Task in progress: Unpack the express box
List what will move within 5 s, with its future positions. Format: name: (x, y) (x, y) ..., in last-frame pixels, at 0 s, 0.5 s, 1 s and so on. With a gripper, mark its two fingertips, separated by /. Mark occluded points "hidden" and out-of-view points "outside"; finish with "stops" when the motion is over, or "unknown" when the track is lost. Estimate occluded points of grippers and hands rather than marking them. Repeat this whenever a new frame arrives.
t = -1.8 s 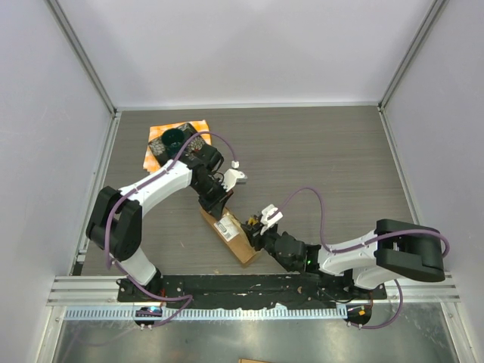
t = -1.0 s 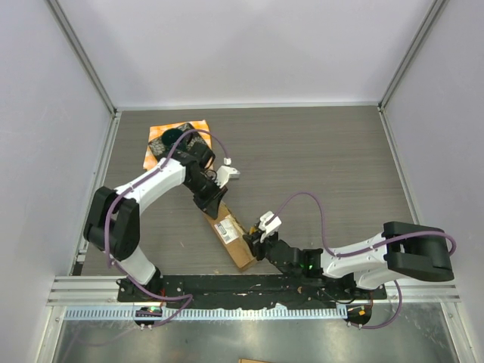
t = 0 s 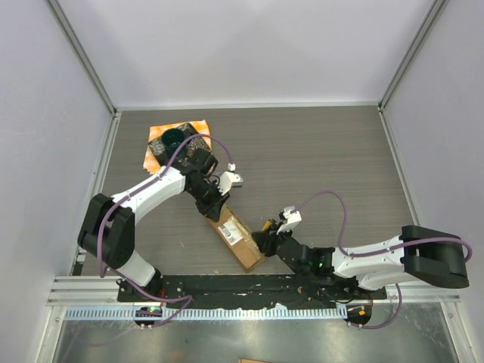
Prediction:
yellow utility knife: (262, 229) (265, 228) (259, 225) (255, 222) (251, 220) (252, 222) (255, 226) (260, 233) (265, 240) (268, 245) (269, 241)
robot's right gripper: (255, 233)/(258, 232) (258, 230)/(261, 229) (252, 226)/(256, 224) (248, 219)/(251, 217) (245, 218)/(248, 215) (246, 219)/(250, 217) (251, 225)/(254, 223) (255, 235)/(258, 233) (261, 240)/(265, 238) (262, 249)/(266, 247) (263, 246)/(267, 244)

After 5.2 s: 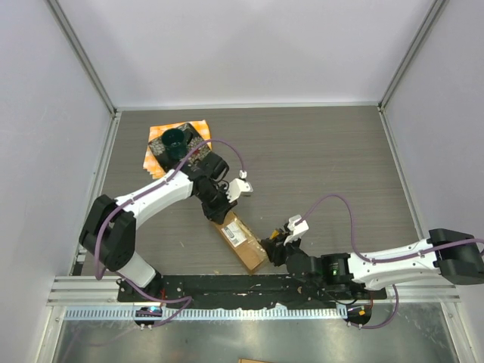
yellow utility knife: (270, 238) (269, 236) (268, 236) (268, 235) (271, 236) (274, 237) (283, 235) (295, 232) (296, 232) (294, 233) (276, 238)
robot's left gripper: (221, 223)/(222, 225) (225, 222)/(226, 224) (233, 239)/(234, 242) (232, 245)/(232, 248) (232, 245)/(232, 247) (224, 234)/(224, 237) (225, 207)/(226, 215) (240, 214)/(238, 220) (238, 218)/(236, 225) (240, 218)/(238, 224) (242, 219)/(241, 224)
robot's right gripper: (263, 240)/(267, 238) (260, 239)/(264, 237) (259, 240)/(263, 238) (260, 237)/(264, 236) (261, 235)/(264, 234) (264, 241)/(267, 240) (268, 237)/(271, 235) (279, 232)/(283, 230) (284, 231)/(287, 229) (282, 233)/(286, 231) (265, 240)/(268, 237)

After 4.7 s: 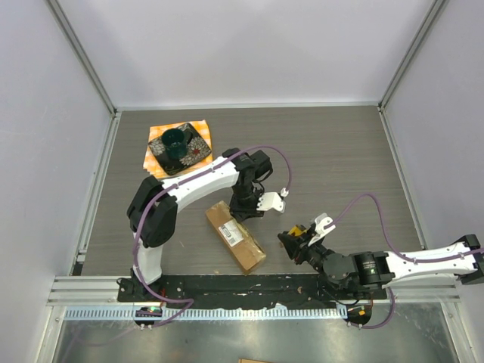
yellow utility knife: (293, 234) (267, 240) (255, 225) (252, 223) (255, 229) (254, 232) (254, 234) (248, 234) (255, 241) (267, 251) (270, 247)
robot's left gripper: (242, 217)/(241, 223) (242, 219)/(241, 223) (230, 220)/(231, 222) (221, 225)/(222, 228) (231, 219)/(232, 221) (243, 223)/(244, 225) (226, 205)/(227, 206) (218, 220)/(219, 221) (221, 217)/(222, 218) (219, 213)/(221, 216) (218, 229)/(220, 232)
robot's right gripper: (279, 235)/(282, 233) (258, 242)/(261, 239) (242, 229)/(245, 226) (239, 226)/(242, 224) (245, 234)/(247, 232) (246, 255)/(248, 253) (244, 240)/(246, 238) (242, 241)/(244, 238) (244, 243)/(246, 241) (264, 261)/(267, 259) (264, 260)/(267, 259)

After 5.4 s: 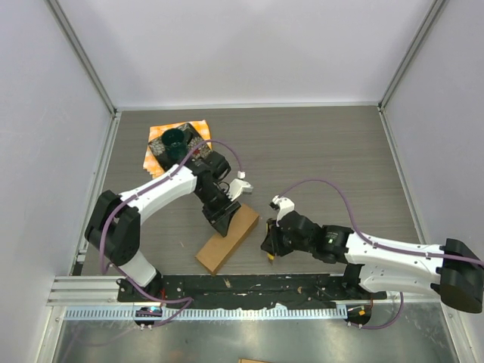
brown cardboard box: (228, 238) (228, 239) (229, 240) (232, 243) (234, 222) (236, 195) (237, 184) (237, 184) (237, 184) (237, 184) (232, 197)
yellow utility knife: (270, 240) (277, 229) (283, 223) (288, 221) (289, 219) (289, 216) (291, 216) stops
robot's left gripper: (222, 229)/(226, 235) (218, 220)/(230, 240) (218, 220)/(230, 242) (225, 230)/(237, 250) (227, 235)/(237, 258) (225, 197)/(228, 211) (220, 192)/(221, 201) (223, 146)/(226, 171) (239, 154)/(231, 176) (242, 164)/(231, 184) (240, 171)/(231, 188)
robot's right gripper: (263, 247)/(266, 246) (261, 236)/(264, 234) (278, 228)/(282, 226) (281, 226)/(284, 225) (279, 223)/(283, 221) (279, 220)/(283, 218) (282, 218)/(285, 217) stops

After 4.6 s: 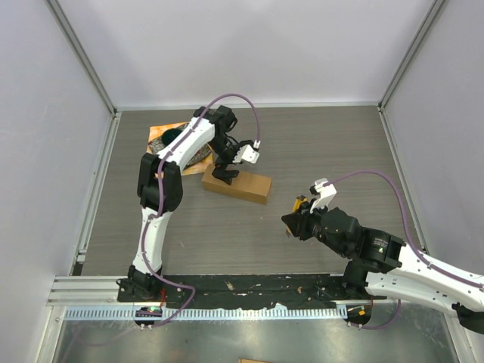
brown cardboard box: (237, 184) (231, 199) (226, 214) (224, 220) (223, 225) (223, 234) (222, 244) (226, 240) (230, 231) stops
robot's left gripper: (242, 164)/(231, 184) (238, 175)/(230, 191) (229, 201)/(221, 217) (224, 207)/(223, 222) (227, 206)/(218, 227) (222, 215)/(214, 233) (215, 232)/(209, 256) (218, 234)/(212, 256) (226, 216)/(217, 240) (226, 221)/(218, 248) (224, 212)/(222, 242)

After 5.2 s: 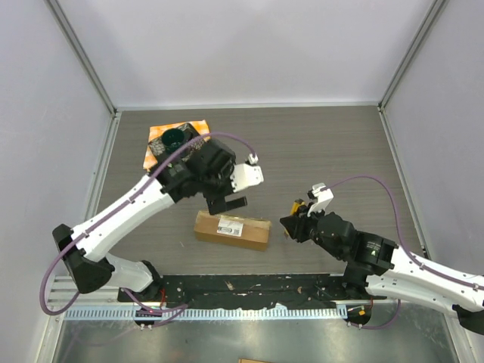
brown cardboard box: (232, 231) (232, 231) (232, 230) (233, 228) (238, 231) (240, 200) (246, 192) (257, 206) (265, 206) (256, 214) (253, 216)
yellow utility knife: (292, 217) (300, 214) (306, 212) (306, 212) (311, 212) (331, 201) (336, 198) (345, 197) (367, 225) (316, 228) (301, 234)
robot's left gripper: (221, 177)/(228, 207) (232, 212)/(227, 237) (236, 212)/(231, 237) (237, 211)/(233, 236) (242, 226)/(237, 241) (247, 199)/(243, 211) (258, 187)/(256, 195) (265, 196)/(266, 203) (275, 198)/(277, 204) (267, 209)/(271, 213) (262, 211)/(267, 216)
robot's right gripper: (282, 220)/(285, 218) (291, 213)/(295, 212) (292, 213)/(295, 212) (293, 213)/(296, 212) (296, 213)/(299, 212) (312, 201)/(315, 199) (315, 194)/(318, 191) (316, 195)/(319, 191) (330, 226)/(330, 218) (288, 236)/(286, 228) (273, 240)/(270, 234)

